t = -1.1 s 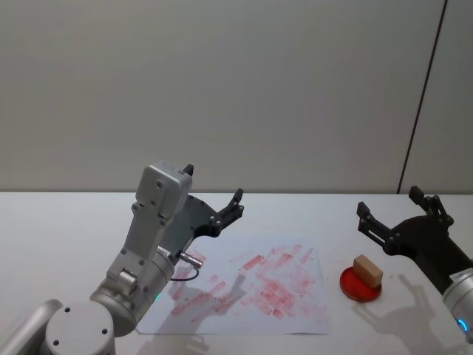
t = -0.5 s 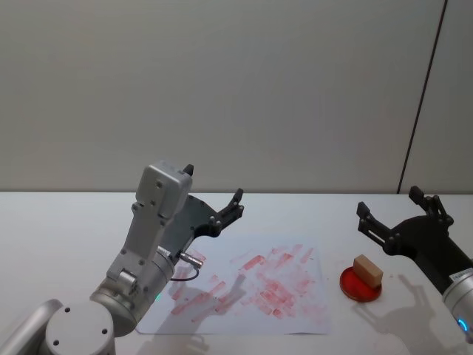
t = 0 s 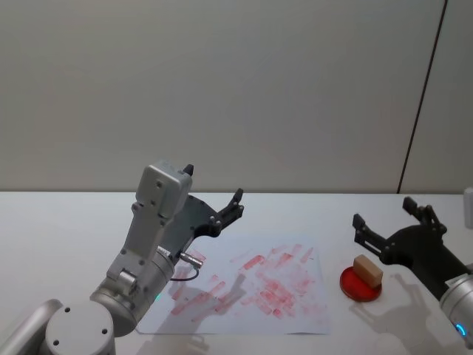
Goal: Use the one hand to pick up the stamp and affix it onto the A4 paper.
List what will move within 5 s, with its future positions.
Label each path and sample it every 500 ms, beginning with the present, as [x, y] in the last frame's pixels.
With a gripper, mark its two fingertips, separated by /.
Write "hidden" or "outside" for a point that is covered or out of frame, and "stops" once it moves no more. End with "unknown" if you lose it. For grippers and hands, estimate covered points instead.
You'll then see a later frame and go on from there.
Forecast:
wooden block stamp: [367, 271] [367, 271] [367, 271] [368, 271] [369, 270] [360, 260] [336, 249] [317, 266] [309, 288] [311, 302] [312, 301]
robot's right gripper: [358, 220]/[405, 203] [352, 244]/[394, 224] [347, 263]/[386, 242] [348, 275]/[381, 255] [358, 271]/[374, 261] [359, 261]/[368, 256] [331, 246]/[339, 241] [309, 264]/[316, 258] [303, 288]/[310, 282] [305, 304]/[312, 297] [306, 309]/[313, 302]

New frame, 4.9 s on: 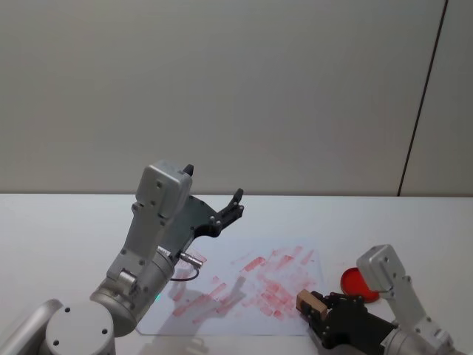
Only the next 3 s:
wooden block stamp: [311, 305] [316, 281] [331, 252] [354, 251] [363, 256] [362, 264] [362, 269]
robot's right gripper: [306, 308]/[313, 301] [309, 299]/[316, 292] [326, 245]/[334, 240] [350, 244]/[359, 239] [362, 257]/[370, 253] [361, 263]/[369, 258] [354, 267]/[374, 257]

